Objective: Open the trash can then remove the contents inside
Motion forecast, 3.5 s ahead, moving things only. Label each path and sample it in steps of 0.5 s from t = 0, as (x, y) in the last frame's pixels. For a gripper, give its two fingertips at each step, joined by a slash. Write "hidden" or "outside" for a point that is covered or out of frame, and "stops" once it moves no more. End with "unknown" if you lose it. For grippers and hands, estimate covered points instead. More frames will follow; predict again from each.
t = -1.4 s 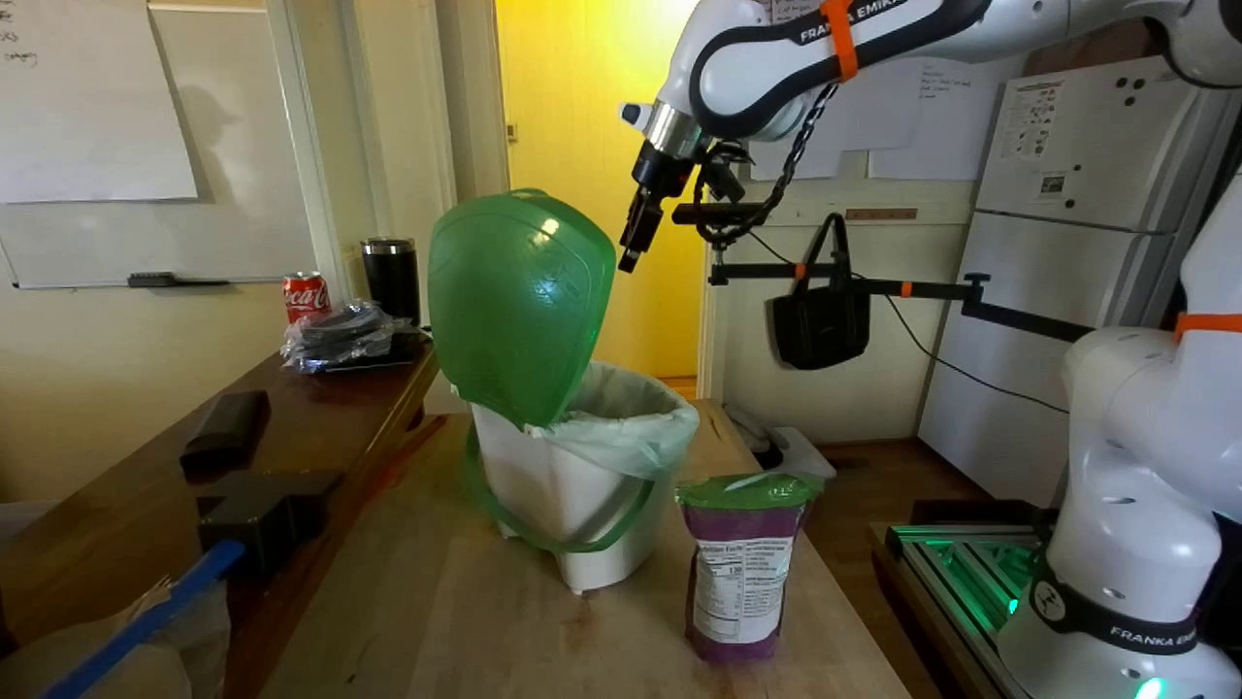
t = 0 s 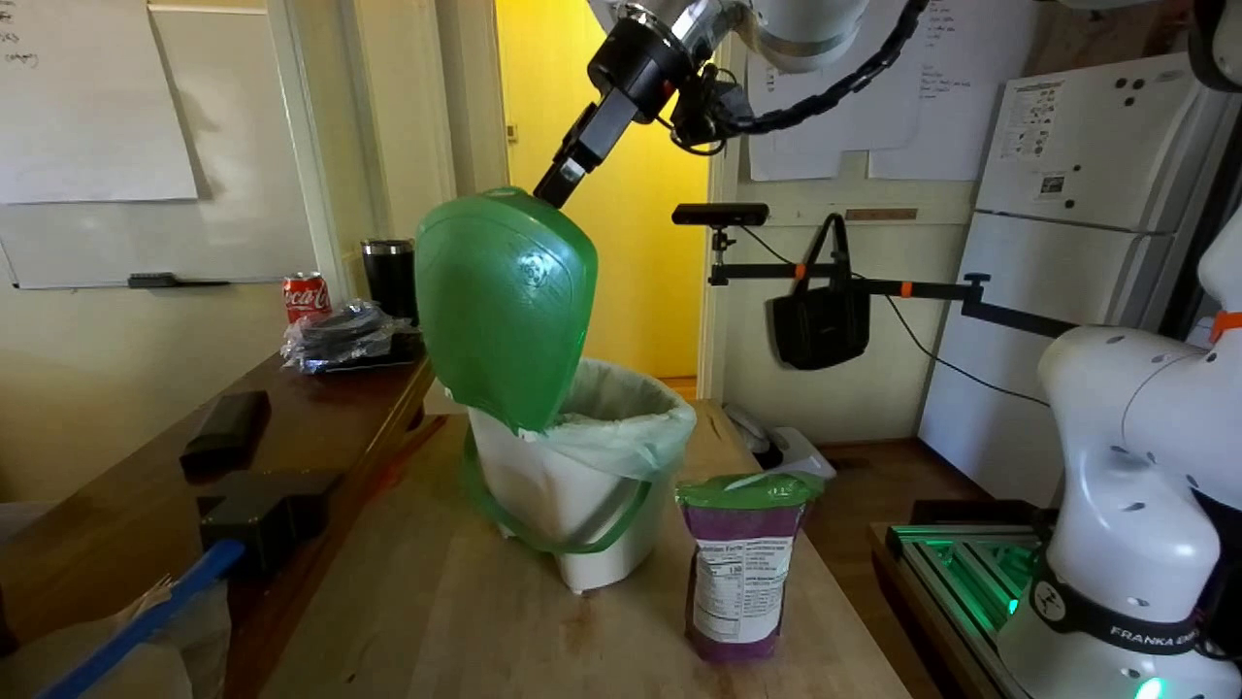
green trash can lid: (505, 307) (517, 303) (522, 309) (542, 335) (562, 360) (580, 384) stops
gripper: (540, 201)/(549, 205) (534, 200)/(540, 194) (538, 221)/(526, 208) (552, 234)/(528, 231) (578, 223)/(552, 227) (606, 228)/(582, 236) (621, 222)/(603, 230) (630, 224)/(617, 234)

